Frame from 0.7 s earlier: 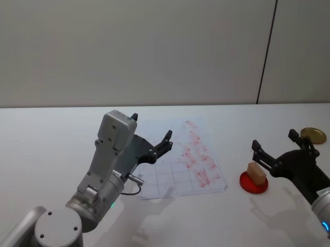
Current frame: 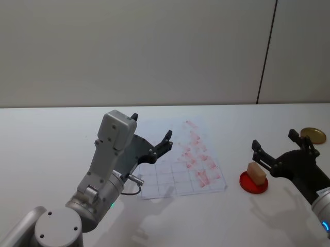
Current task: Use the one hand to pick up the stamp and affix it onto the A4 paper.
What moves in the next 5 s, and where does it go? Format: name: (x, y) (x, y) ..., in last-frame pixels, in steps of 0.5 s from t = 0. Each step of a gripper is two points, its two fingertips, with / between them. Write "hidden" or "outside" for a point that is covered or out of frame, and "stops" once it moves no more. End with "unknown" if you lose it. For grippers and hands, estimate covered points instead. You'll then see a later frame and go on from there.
wooden block stamp: (256, 174) (256, 174) (255, 174) (255, 174) (256, 174) (256, 174) (257, 175) (255, 173) (243, 156) (219, 136) (194, 148)
round red ink pad: (254, 182) (253, 182) (252, 182) (253, 182) (253, 182) (254, 182) (254, 182) (252, 181) (248, 178) stops
robot's right gripper: (253, 145)/(287, 134) (253, 145)/(287, 134) (252, 150)/(285, 140) (246, 162)/(277, 154) (244, 172)/(269, 166) (251, 176)/(263, 173) (254, 179)/(261, 177) (253, 180)/(259, 179) (245, 160)/(252, 158) (216, 136)/(223, 133) (191, 153)/(197, 150)

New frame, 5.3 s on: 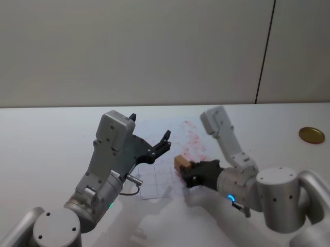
wooden block stamp: (183, 165) (180, 174) (183, 175) (185, 168) (205, 131) (222, 139) (238, 147) (250, 158) (256, 174) (261, 190) (265, 199)
round red ink pad: hidden (245, 181) (245, 182) (250, 176) stops
robot's right gripper: (182, 170)/(188, 167) (180, 184)/(185, 181) (180, 190)/(186, 187) (182, 177)/(188, 174) (201, 141)/(208, 138) (237, 133)/(244, 131) (248, 152)/(255, 151) (240, 164)/(253, 162) (231, 165)/(257, 160) (230, 146)/(262, 138) (238, 128)/(272, 119)

